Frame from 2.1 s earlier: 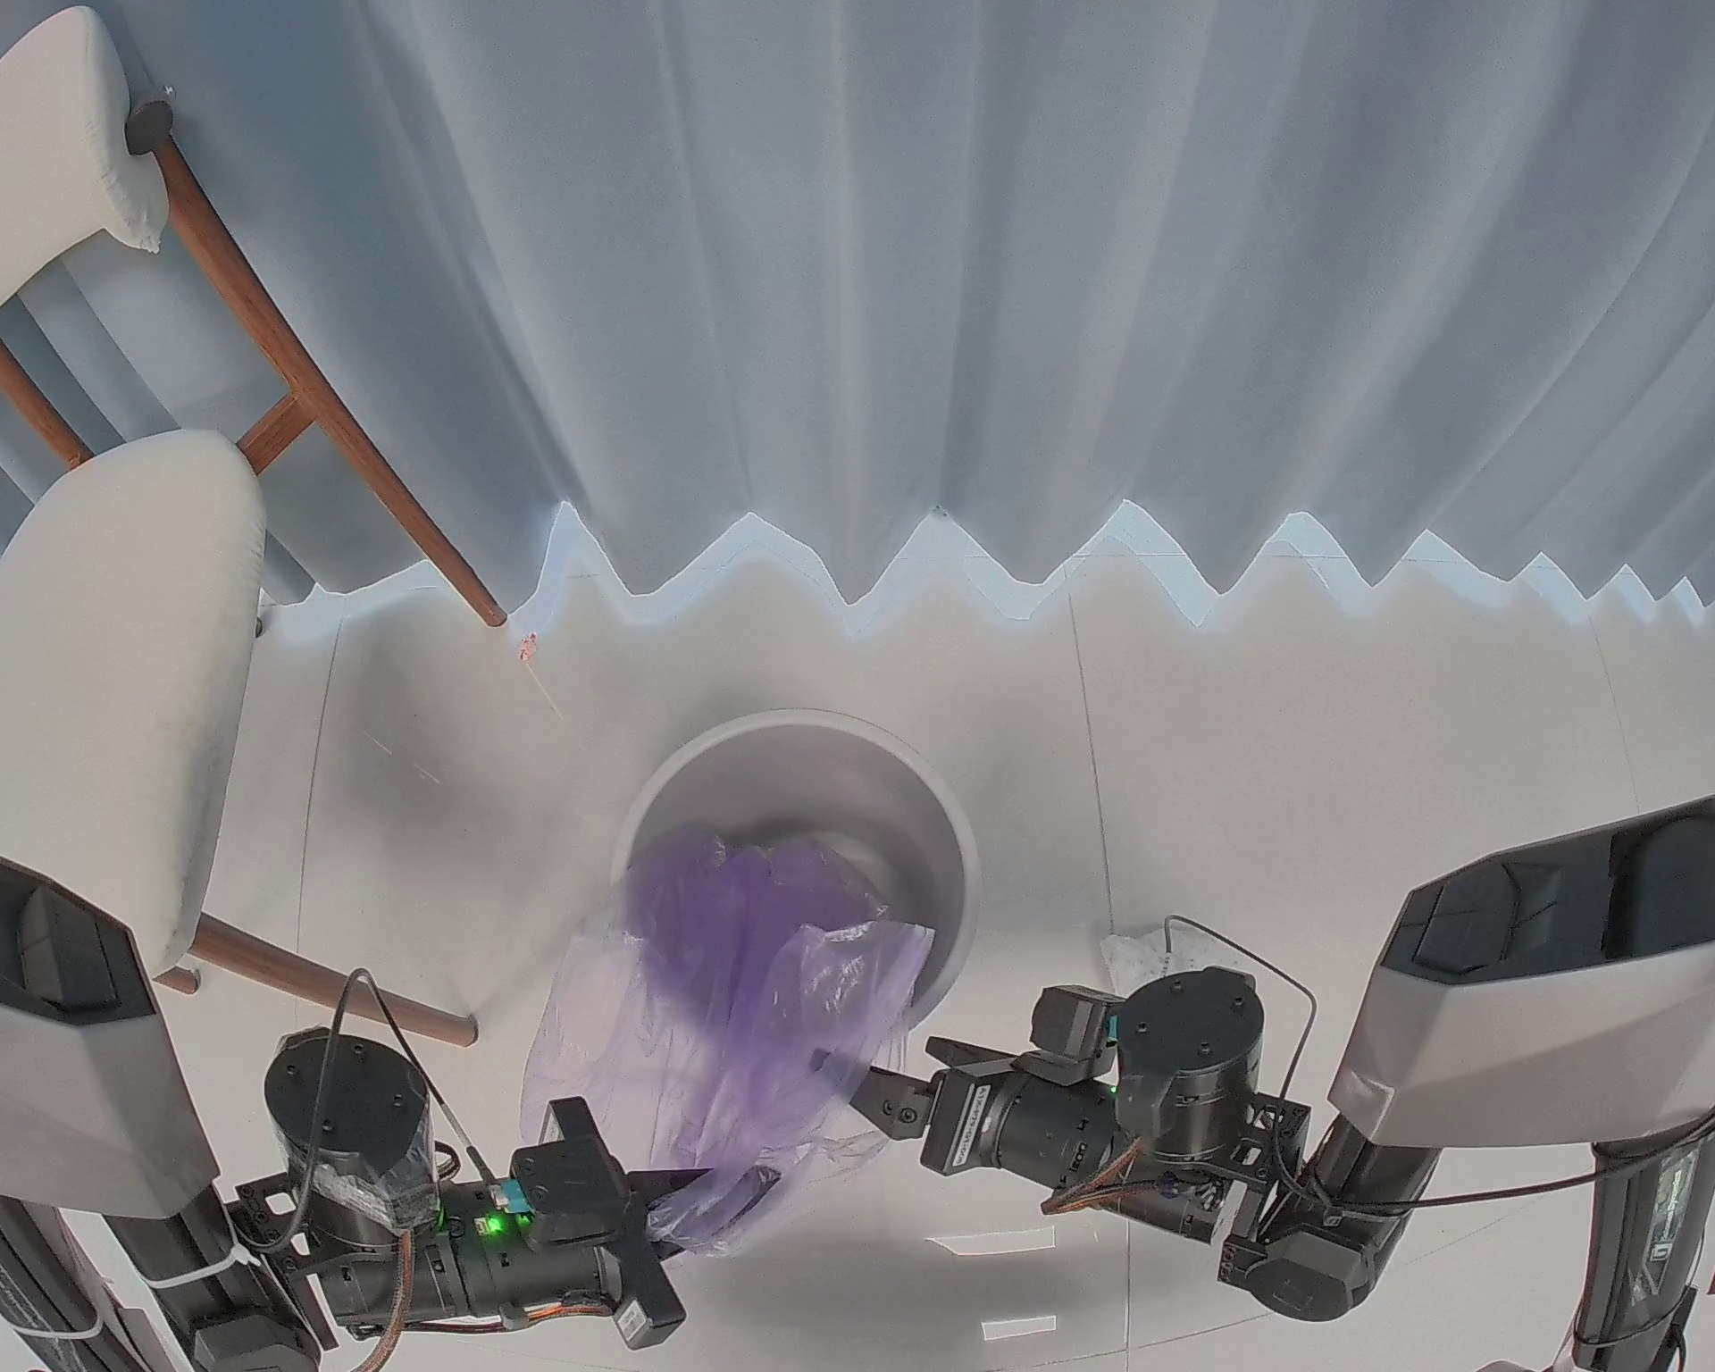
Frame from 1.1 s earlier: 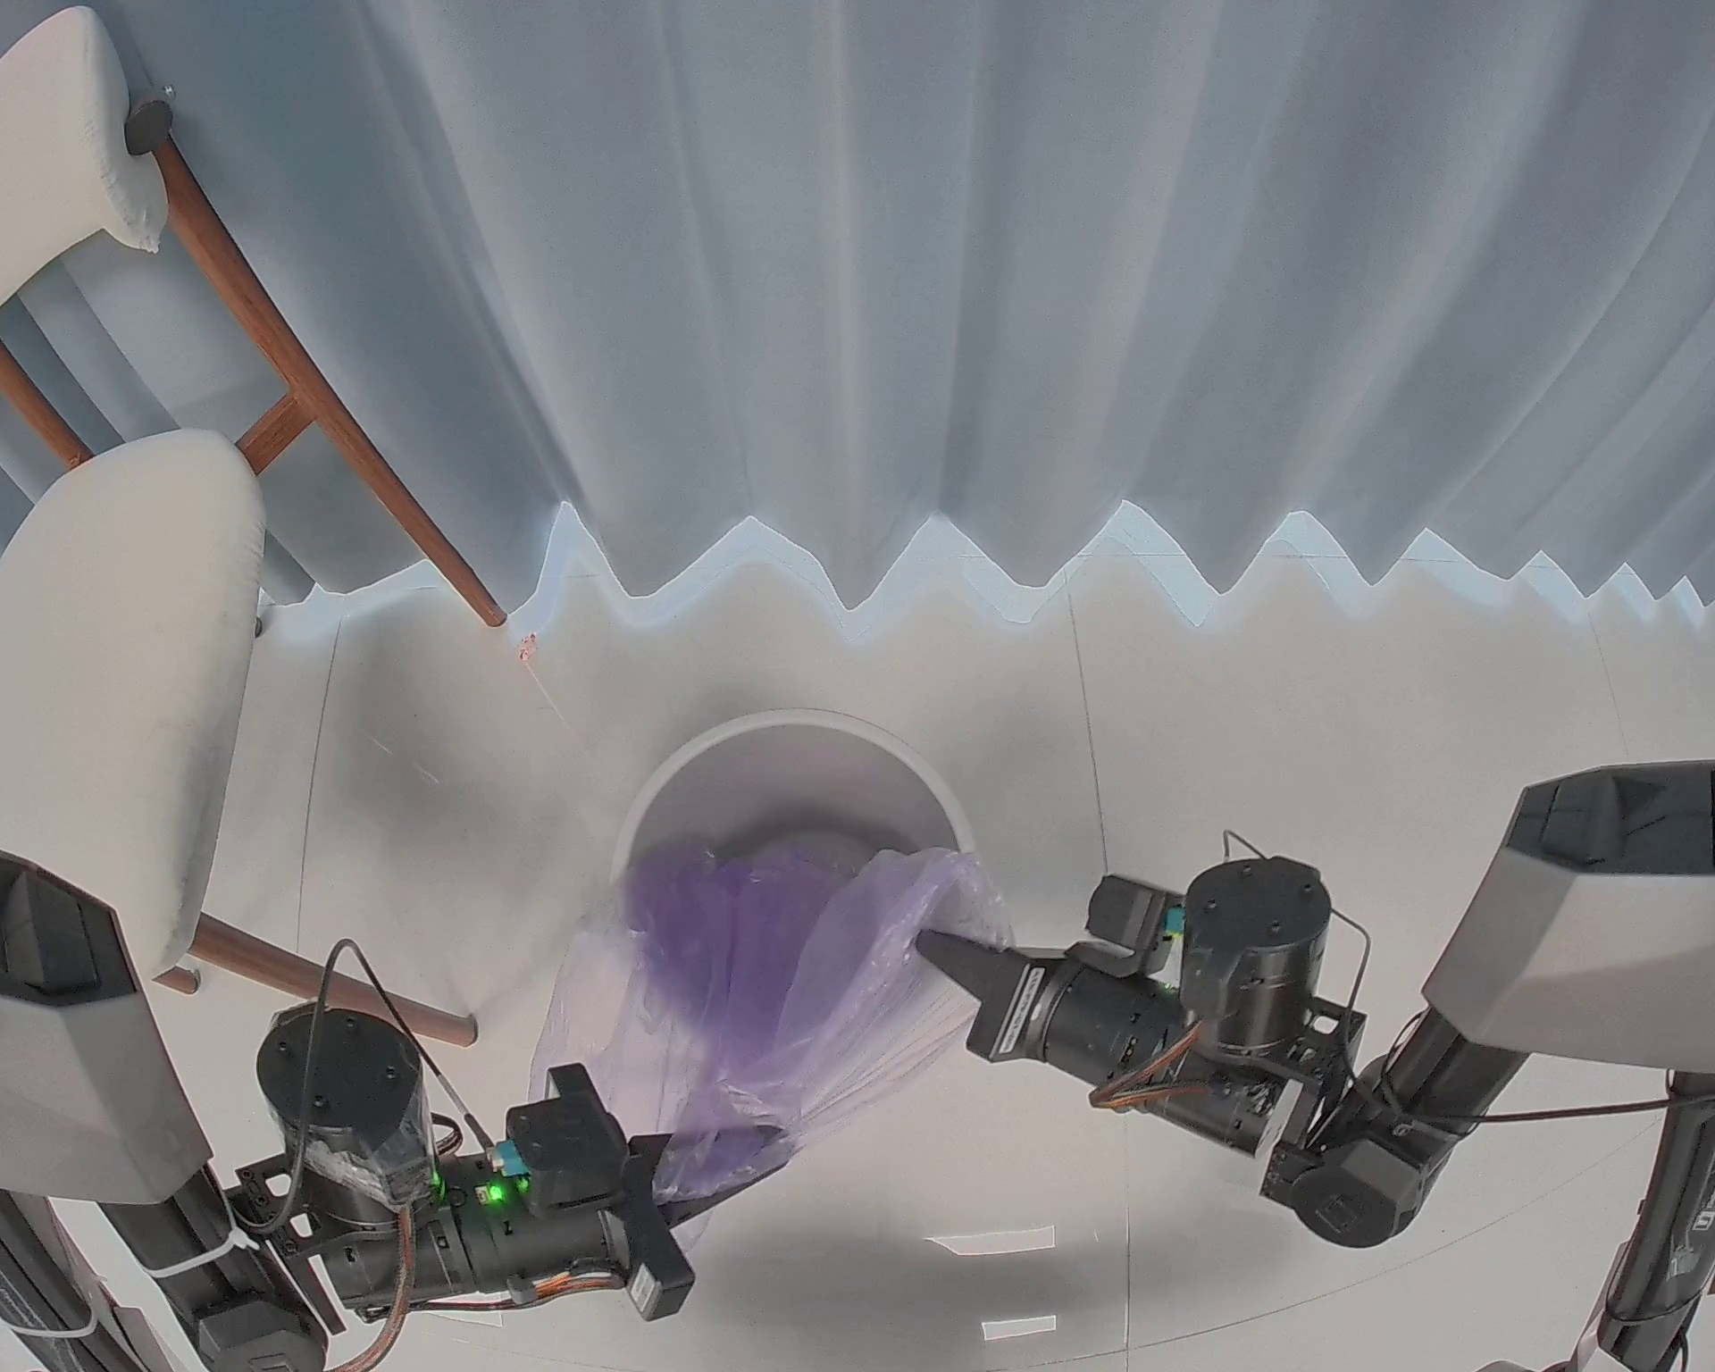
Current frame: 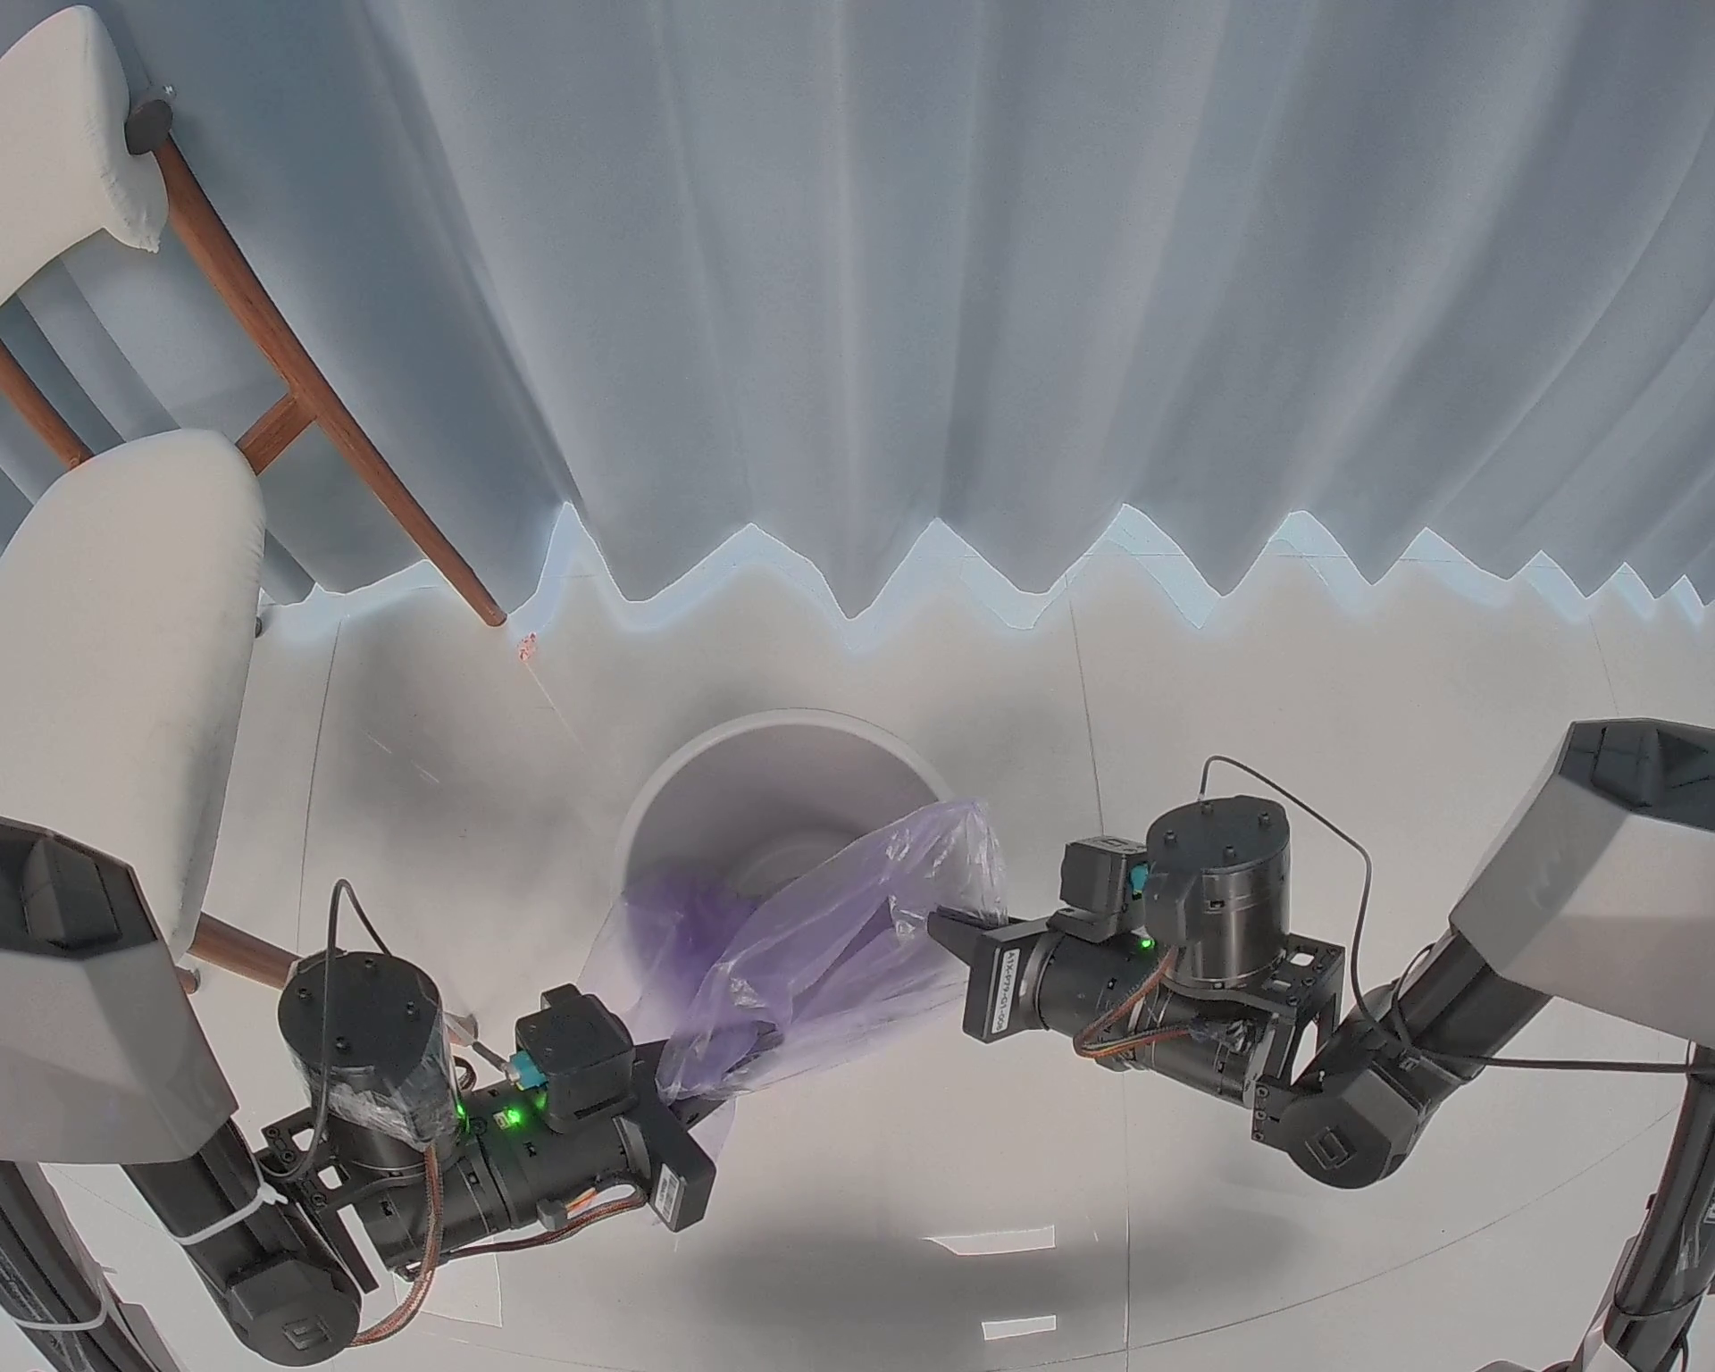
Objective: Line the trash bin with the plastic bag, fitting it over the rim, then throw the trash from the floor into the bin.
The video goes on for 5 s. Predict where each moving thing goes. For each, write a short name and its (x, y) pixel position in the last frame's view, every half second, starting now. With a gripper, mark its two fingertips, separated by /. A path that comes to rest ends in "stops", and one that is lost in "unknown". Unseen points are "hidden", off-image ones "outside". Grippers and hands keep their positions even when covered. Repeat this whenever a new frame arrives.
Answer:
purple plastic bag: (761, 975) (765, 994) (774, 1008) stops
robot's left gripper: (768, 1032)/(774, 1038) (738, 1044)/(744, 1050) (749, 1023)/(756, 1029) (685, 945)/(815, 1059) (579, 955)/(725, 1079) (510, 1038)/(647, 1156) (441, 1129)/(572, 1254) (472, 1109)/(603, 1224) (553, 1046)/(644, 1118) (576, 1044)/(582, 1047) (552, 973)/(558, 975)
robot's right gripper: (939, 925)/(946, 924) (950, 951)/(957, 949) (959, 936)/(966, 935) (982, 905)/(989, 904) (990, 898)/(997, 897) (989, 888)/(996, 886) (989, 887)/(996, 886) (987, 896)/(994, 894) (988, 911)/(995, 910) stops

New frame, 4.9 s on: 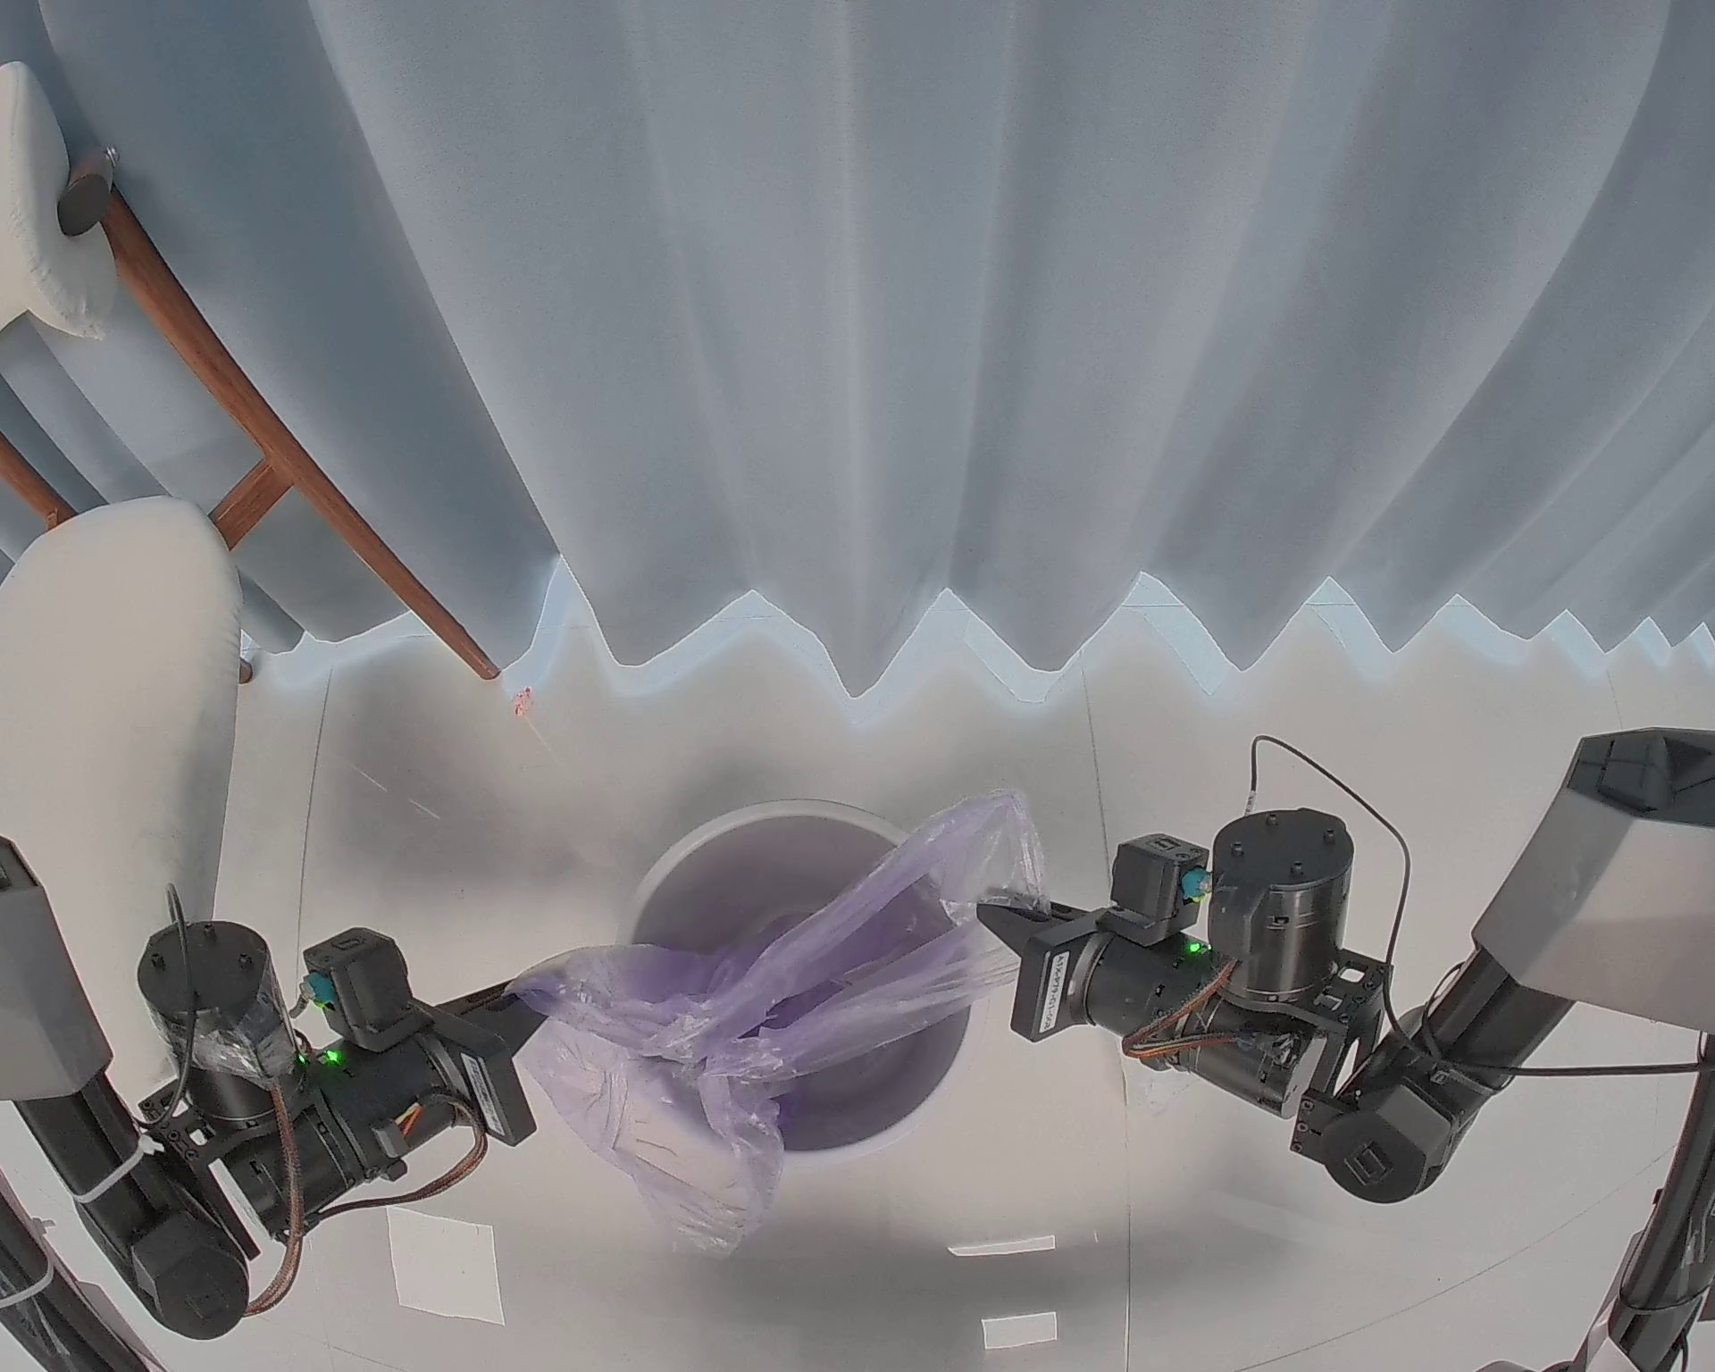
purple plastic bag: (774, 1013) (769, 1009) (765, 996) (771, 978) (790, 963) (797, 947) (789, 922) (795, 872) (801, 827) (799, 794) (796, 771)
robot's left gripper: (554, 979)/(559, 981) (544, 958)/(550, 959) (567, 974)/(573, 976) (618, 805)/(624, 806) (697, 732)/(704, 732) (699, 787)/(706, 788) (675, 716)/(681, 716) (666, 680)/(672, 679) (661, 651)/(666, 648) (641, 631)/(645, 628) (629, 640)/(632, 636)
robot's right gripper: (988, 909)/(995, 907) (986, 915)/(993, 913) (982, 908)/(989, 905) (971, 901)/(977, 899) (960, 901)/(967, 901) (954, 896)/(960, 896) (946, 875)/(952, 876) (952, 826)/(958, 827) (956, 783)/(961, 786) (972, 757)/(977, 760) (980, 757)/(985, 760)

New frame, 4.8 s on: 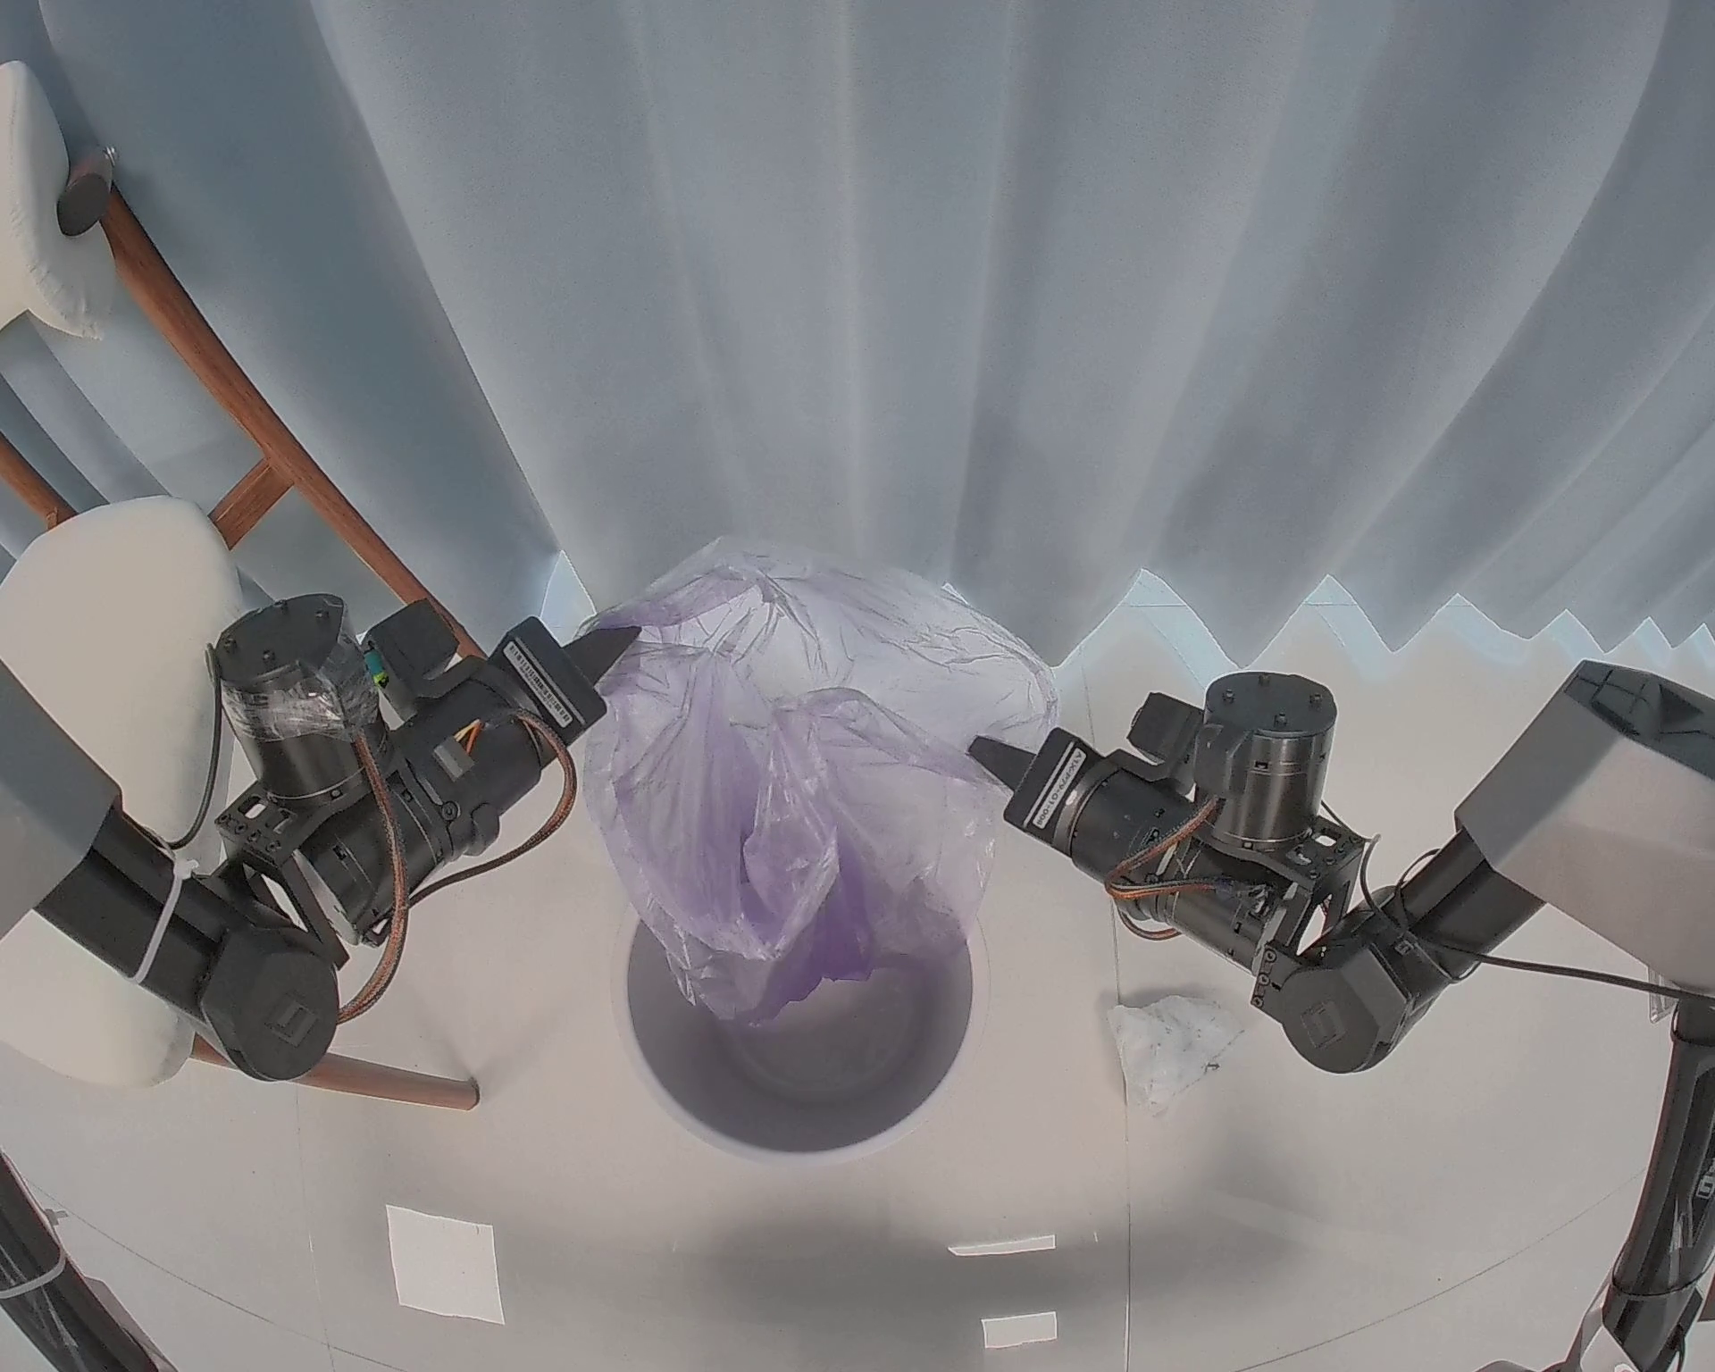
purple plastic bag: (799, 774) (793, 766) (792, 774) (794, 786) (811, 815) (816, 838) (815, 846) (809, 842) (796, 854) (787, 876) (784, 896)
robot's left gripper: (627, 631)/(631, 627) (615, 625)/(619, 621) (606, 653)/(609, 649) (601, 712)/(605, 709) (608, 792)/(612, 789) (589, 851)/(593, 848) (591, 861)/(595, 857) (591, 863)/(595, 860) (586, 878)/(590, 875) (572, 952)/(577, 950) (577, 995)/(582, 995)
robot's right gripper: (982, 752)/(987, 755) (975, 752)/(980, 756) (992, 746)/(996, 749) (1010, 763)/(1015, 766) (1031, 789)/(1035, 792) (1045, 840)/(1051, 841) (1045, 854)/(1050, 856) (1001, 818)/(1090, 849) (1011, 780)/(1108, 829) (898, 871)/(1024, 907) (859, 855)/(991, 864)

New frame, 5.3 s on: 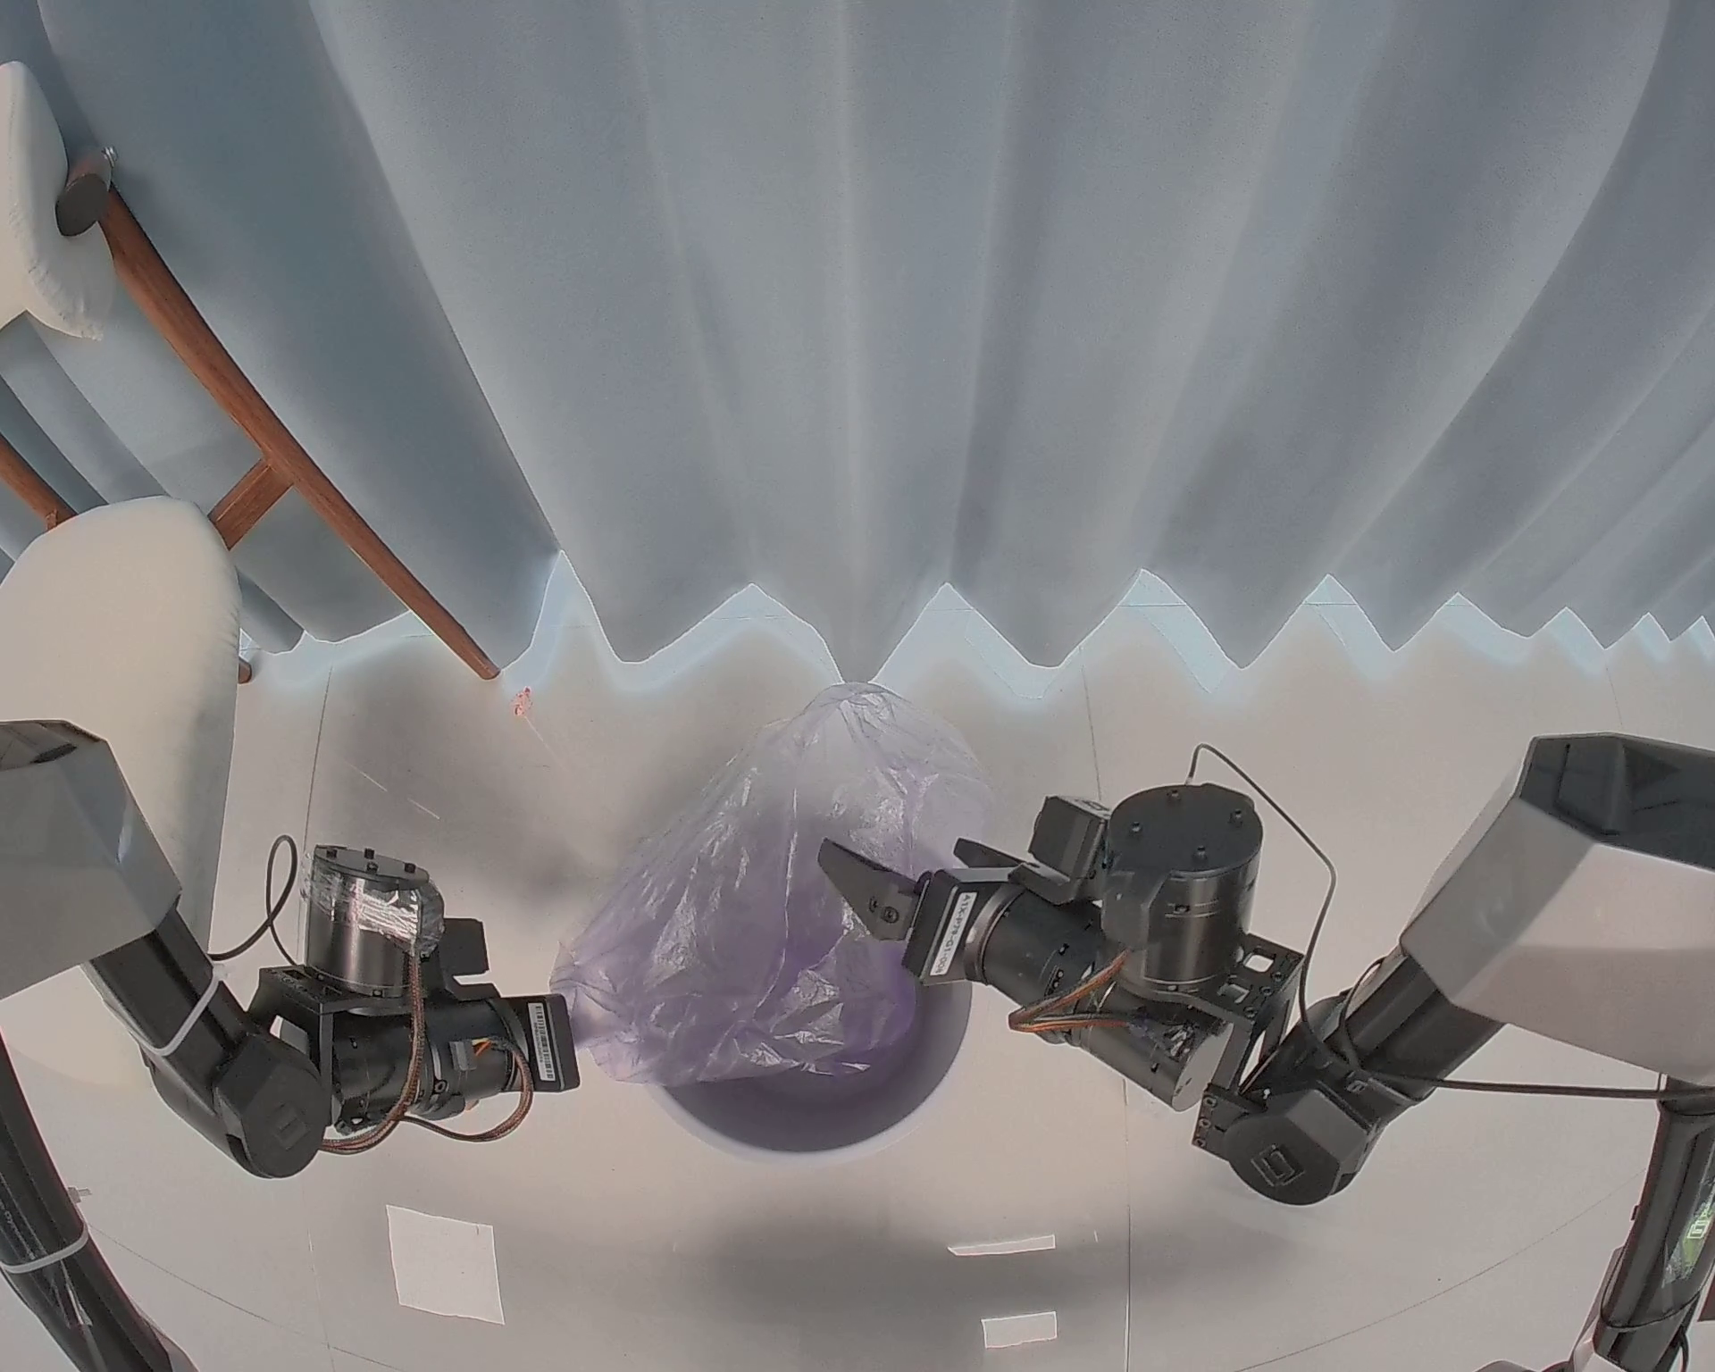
purple plastic bag: (782, 908) (788, 921) (790, 937) (790, 973) (790, 1013) (783, 1011) (786, 991) (781, 933) (787, 871) (791, 833) (792, 834)
robot's left gripper: (585, 1023)/(590, 1023) (597, 1042)/(603, 1042) (569, 1026)/(575, 1026) (543, 1056)/(549, 1056) (542, 1080)/(548, 1080) (513, 1051)/(544, 1052) (428, 956)/(549, 945) (427, 970)/(551, 974) (496, 885)/(612, 842) (576, 798)/(678, 712) (620, 862)/(726, 787)
robot's right gripper: (832, 854)/(962, 857) (875, 889)/(882, 889) (976, 940)/(983, 939) (967, 1119)/(974, 1116) (939, 1234)/(946, 1230) (853, 1261)/(984, 1207) (850, 1230)/(985, 1176) (868, 1115)/(1011, 1070) (921, 923)/(1069, 915) (931, 860)/(1070, 869) (918, 877)/(1053, 884)

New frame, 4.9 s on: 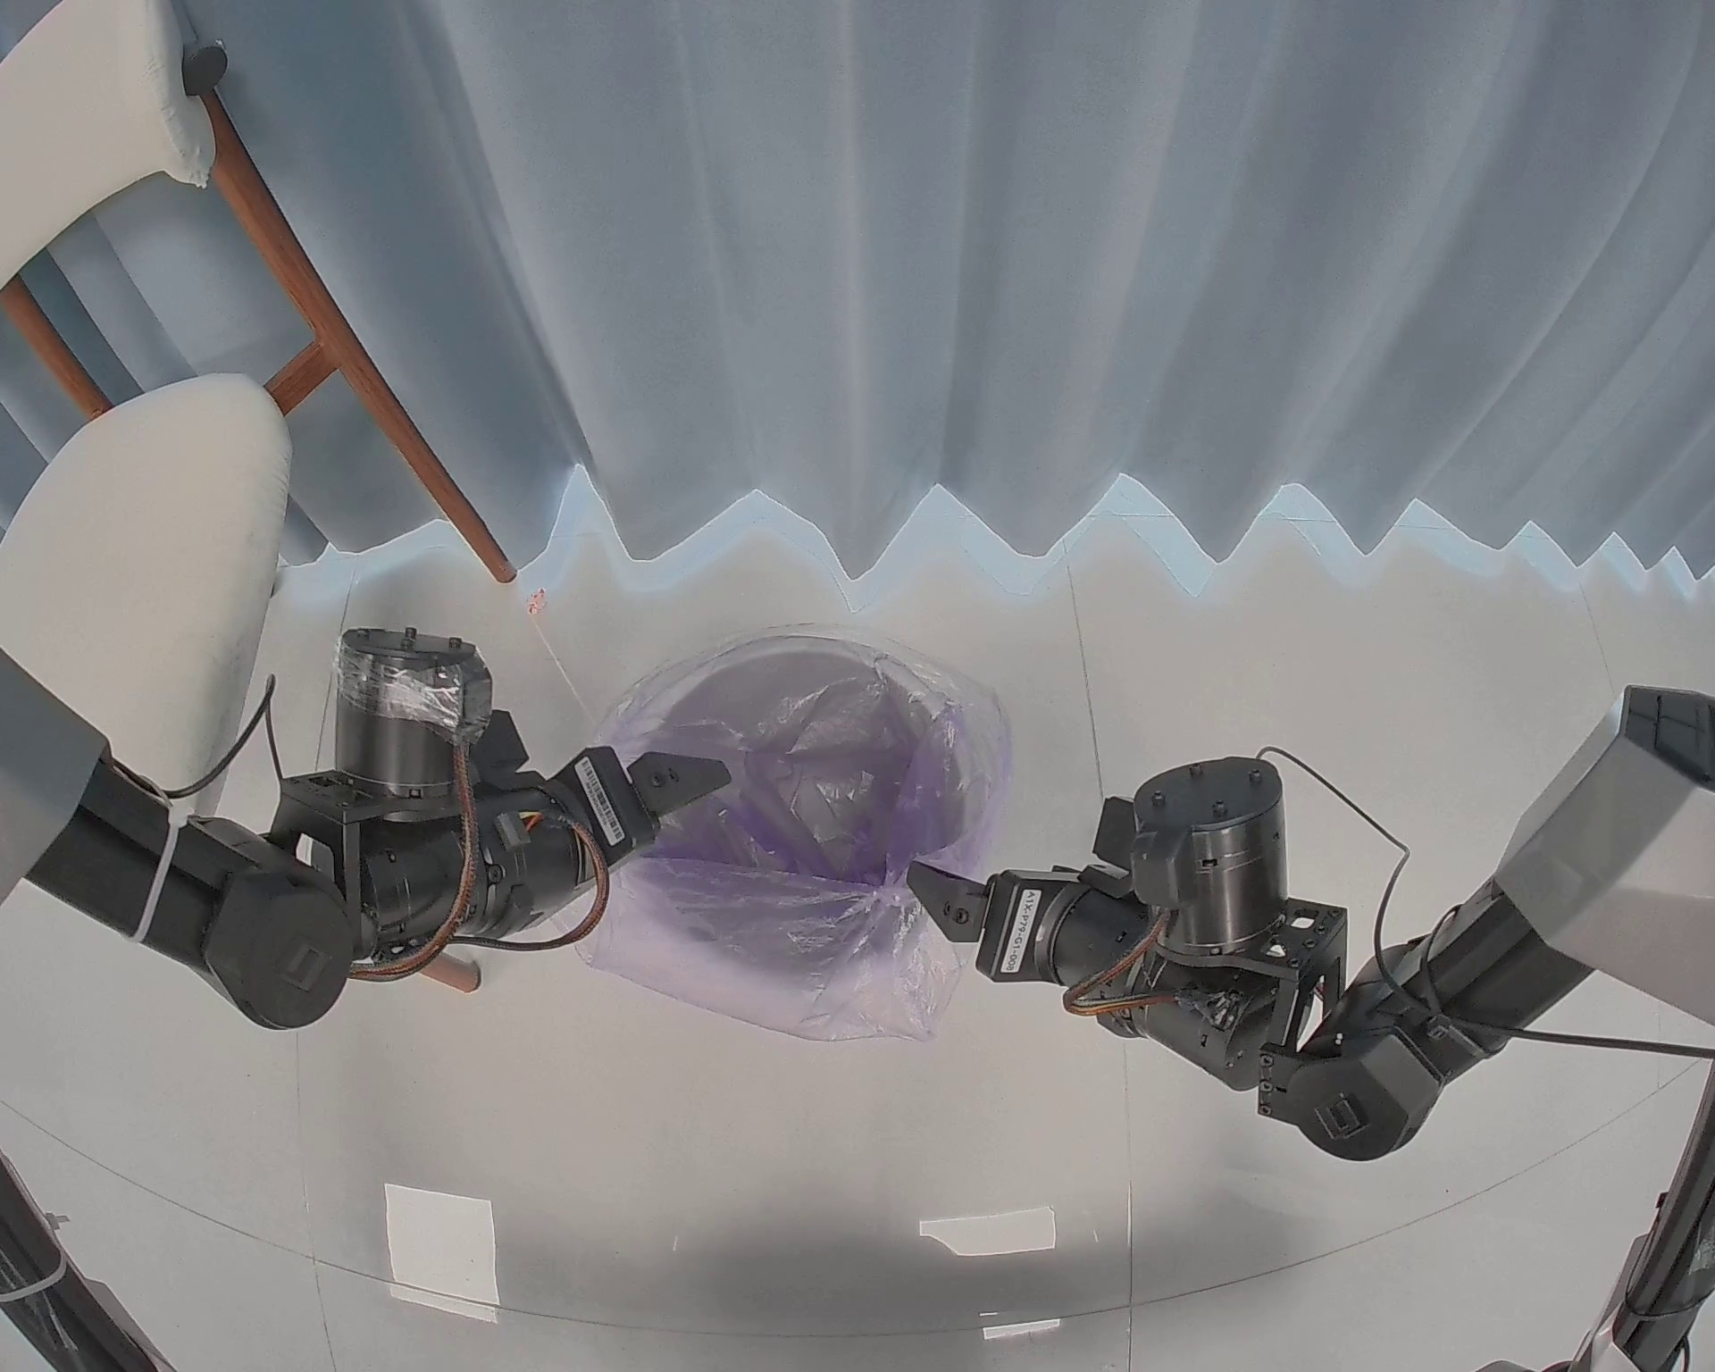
robot's left gripper: (615, 852)/(720, 775) (643, 896)/(743, 831) (667, 940)/(672, 937) (641, 1022)/(647, 1019) (638, 1024)/(643, 1022) (655, 911)/(660, 909) (688, 959)/(693, 956) (706, 944)/(711, 942) (621, 984)/(750, 934) (650, 967)/(743, 930) (668, 1019)/(674, 1017)
robot's right gripper: (922, 875)/(1058, 882) (901, 883)/(1035, 890) (905, 896)/(1038, 902) (915, 965)/(1047, 956) (918, 998)/(1047, 986) (896, 1059)/(1025, 1037) (832, 1086)/(965, 1039) (811, 1085)/(942, 1029) stops

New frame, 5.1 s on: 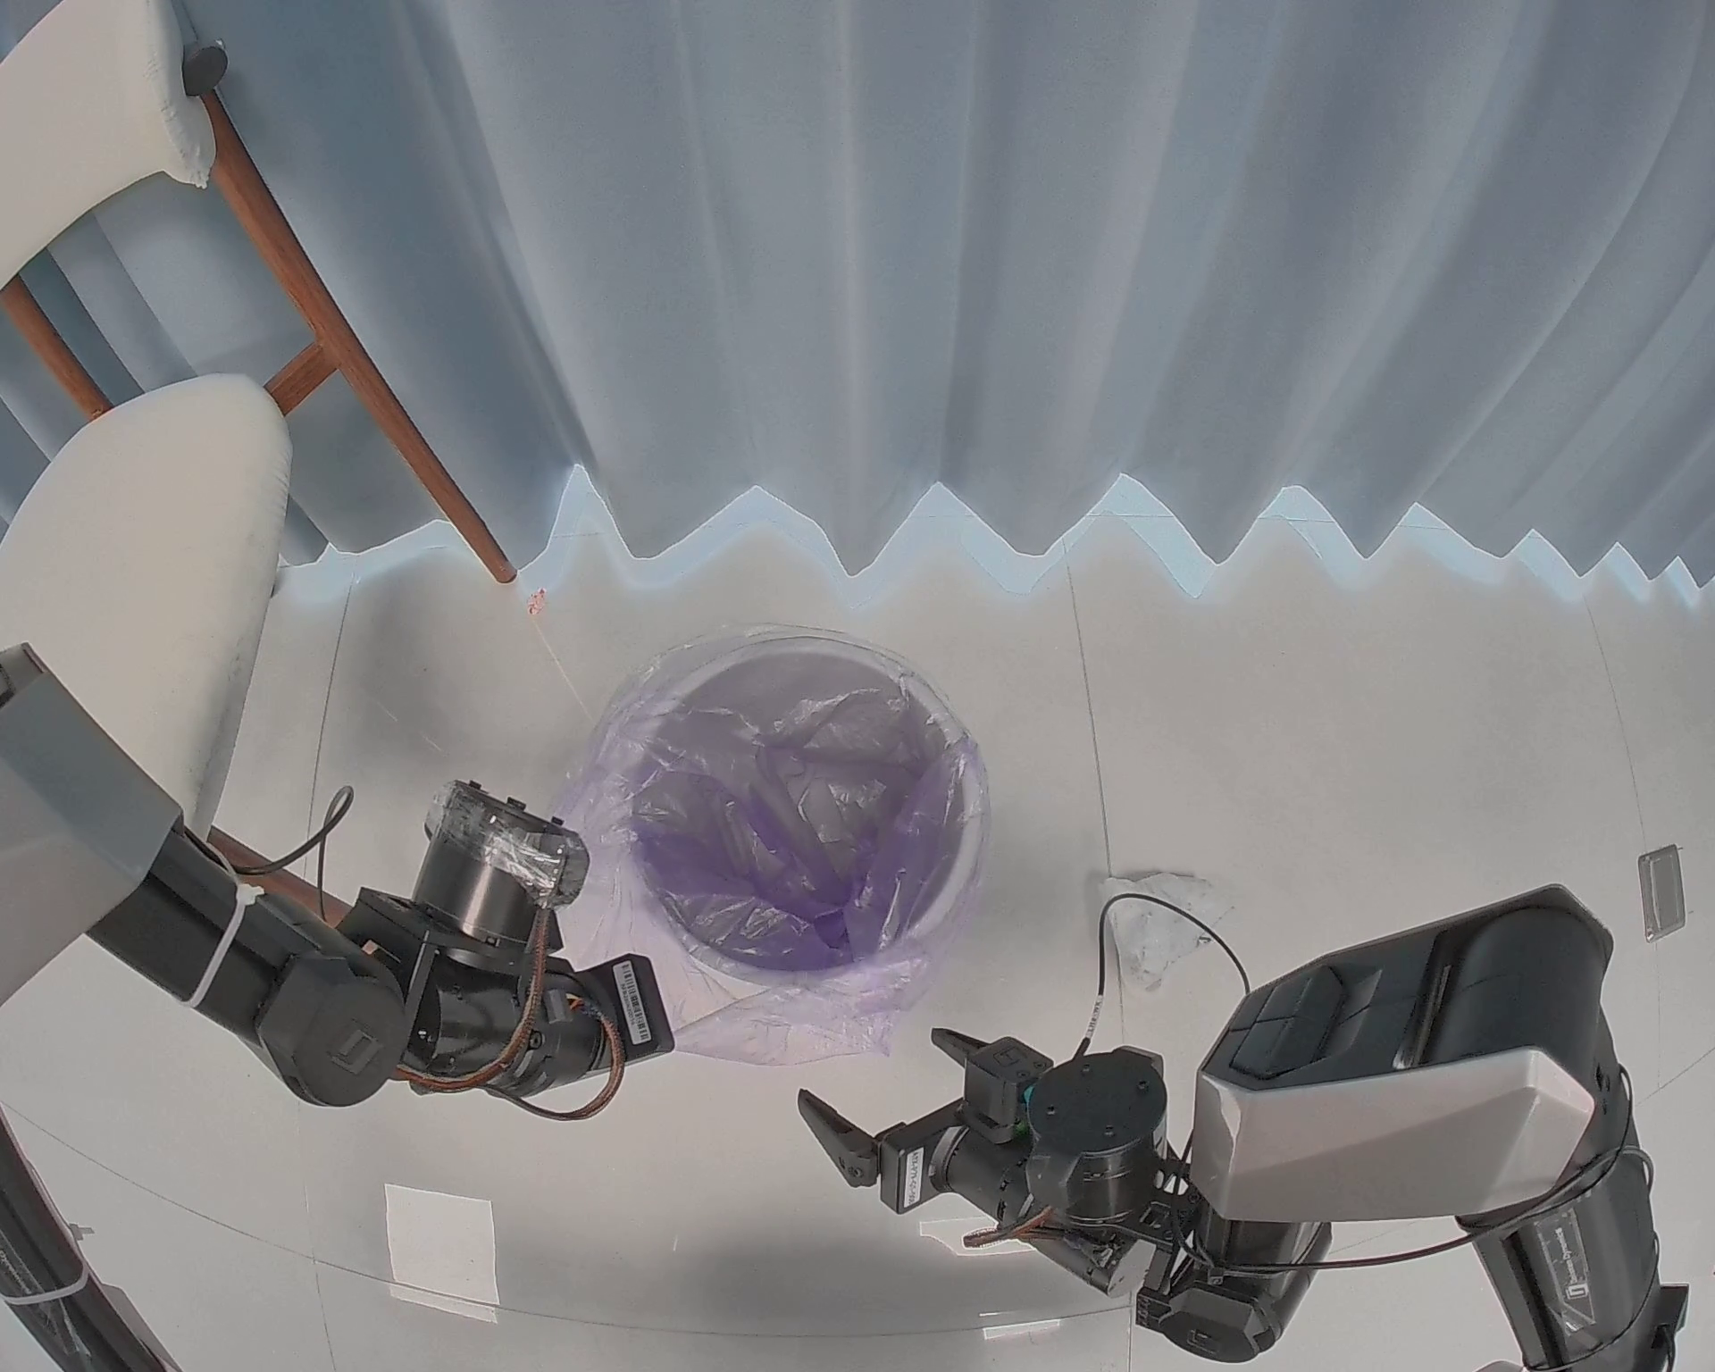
robot's left gripper: (651, 1032)/(657, 1030) (666, 1006)/(672, 1004) (688, 1043)/(693, 1041) (716, 1086)/(722, 1084) (726, 1103)/(732, 1101) (719, 1115)/(725, 1114) (702, 1101)/(708, 1099) (699, 1080)/(704, 1078) (646, 1102)/(752, 1070) (580, 1058)/(706, 1042) (488, 861)/(613, 846)
robot's right gripper: (811, 1098)/(940, 1042) (805, 1085)/(934, 1034) (805, 1024)/(932, 1019) (829, 973)/(958, 977) (902, 978)/(911, 978) (945, 1006)/(952, 1005) (946, 1013)/(953, 1012) (933, 1016)/(940, 1015) (874, 1016)/(993, 1007) (872, 1038)/(990, 1022) (855, 1031)/(978, 1011)

